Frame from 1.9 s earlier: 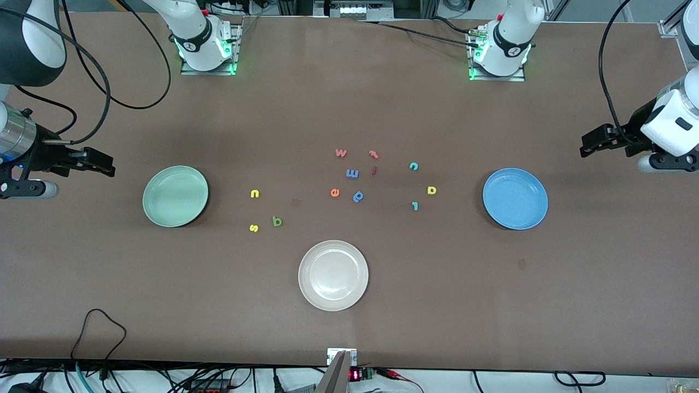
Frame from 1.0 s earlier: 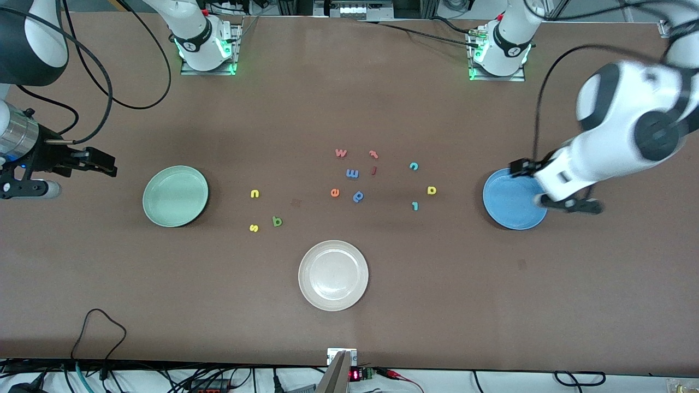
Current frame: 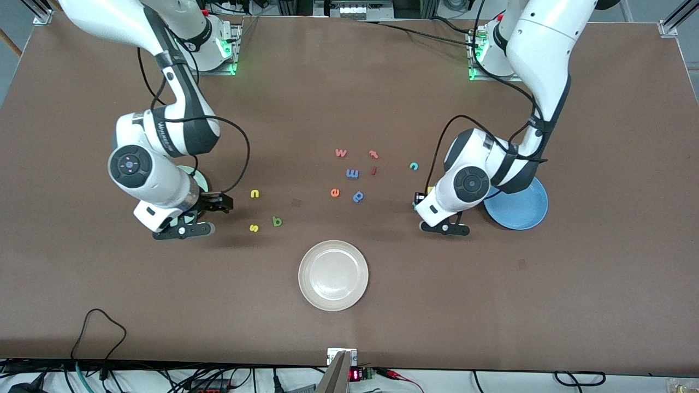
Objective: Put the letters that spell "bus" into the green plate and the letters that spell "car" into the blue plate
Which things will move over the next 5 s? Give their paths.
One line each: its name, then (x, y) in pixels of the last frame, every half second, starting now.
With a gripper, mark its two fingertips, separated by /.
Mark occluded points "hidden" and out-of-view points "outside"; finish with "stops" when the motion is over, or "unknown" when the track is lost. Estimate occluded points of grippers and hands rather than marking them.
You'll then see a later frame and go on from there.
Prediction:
yellow letter s: (253, 228) (253, 228) (253, 228) (253, 228) (253, 228) (253, 228) (249, 229) (244, 229) (228, 227) hidden hidden
teal letter r: (415, 205) hidden hidden hidden hidden hidden hidden hidden hidden (509, 199) (509, 199)
robot's left gripper: (422, 203)/(441, 205) (410, 206)/(426, 207) (410, 206)/(424, 207) (414, 206)/(419, 207) (433, 207)/(438, 207) (514, 203)/(519, 203) (508, 197)/(513, 197) (505, 198)/(524, 198) (449, 195)/(475, 198) (426, 197)/(445, 196) (426, 194)/(444, 193)
robot's right gripper: (193, 214)/(226, 210) (223, 219)/(249, 216) (230, 221)/(251, 220) (241, 224)/(259, 223) (243, 228)/(261, 226) (244, 228)/(261, 226) (247, 228)/(260, 227) (250, 228)/(258, 227) (228, 226)/(236, 226) (170, 201)/(179, 200) (157, 195)/(175, 193)

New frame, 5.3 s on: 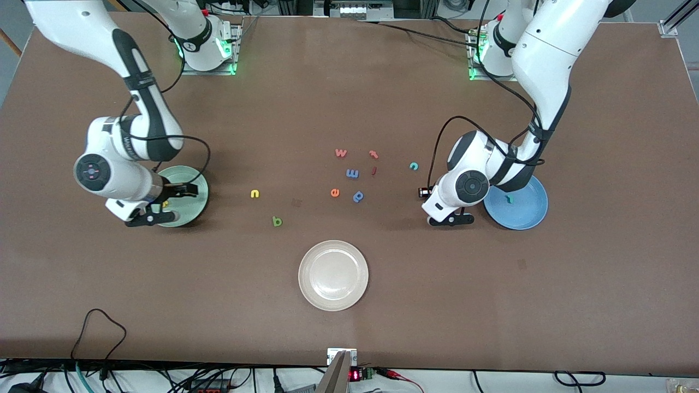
yellow letter u: (255, 193) (255, 193) (255, 193) (255, 193) hidden hidden hidden hidden (183, 201) (183, 201) hidden
robot's left gripper: (425, 193)/(443, 191) (424, 191)/(438, 189) (427, 191)/(435, 190) (485, 198)/(493, 197) (519, 197)/(527, 195) (513, 200)/(531, 198) (455, 185)/(481, 188) (405, 166)/(427, 170) (405, 162)/(420, 165) stops
robot's right gripper: (164, 198)/(193, 194) (216, 196)/(239, 193) (237, 195)/(257, 193) (241, 196)/(259, 195) (245, 195)/(261, 194) (249, 195)/(258, 195) (242, 198)/(250, 198) (173, 194)/(181, 192) (159, 196)/(178, 192) (179, 207)/(203, 202) (227, 215)/(249, 210)

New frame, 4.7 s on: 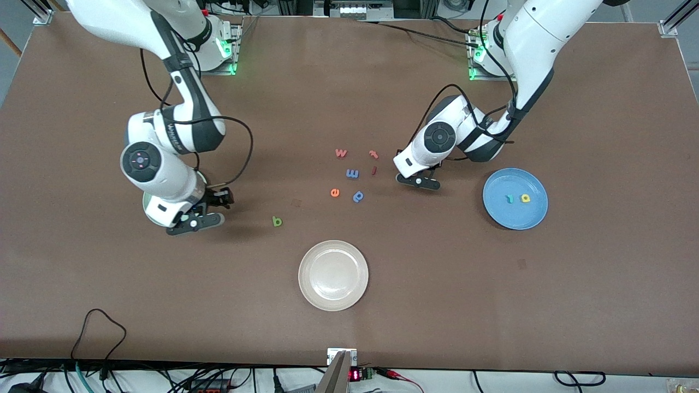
robot's left gripper: (406, 162)/(419, 165) (406, 164)/(419, 167) (408, 167)/(420, 169) (408, 168)/(418, 169) (409, 168)/(417, 169) (414, 168)/(422, 169) (474, 192)/(483, 192) (510, 204)/(519, 204) (500, 206)/(508, 206) (493, 206)/(511, 206) (503, 217)/(535, 216)
robot's right gripper: (203, 212)/(226, 206) (240, 217)/(261, 212) (260, 222)/(280, 218) (265, 227)/(284, 223) (265, 226)/(285, 222) (266, 225)/(284, 221) (270, 223)/(284, 220) (273, 222)/(281, 221) (245, 226)/(253, 224) (169, 205)/(177, 204) (150, 201)/(172, 196)

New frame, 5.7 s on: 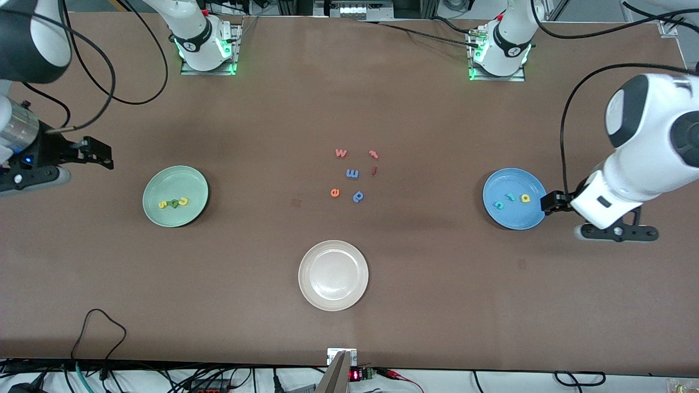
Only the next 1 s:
robot's left gripper: (547, 211)/(587, 212) (592, 186)/(635, 183) (586, 161)/(628, 159)

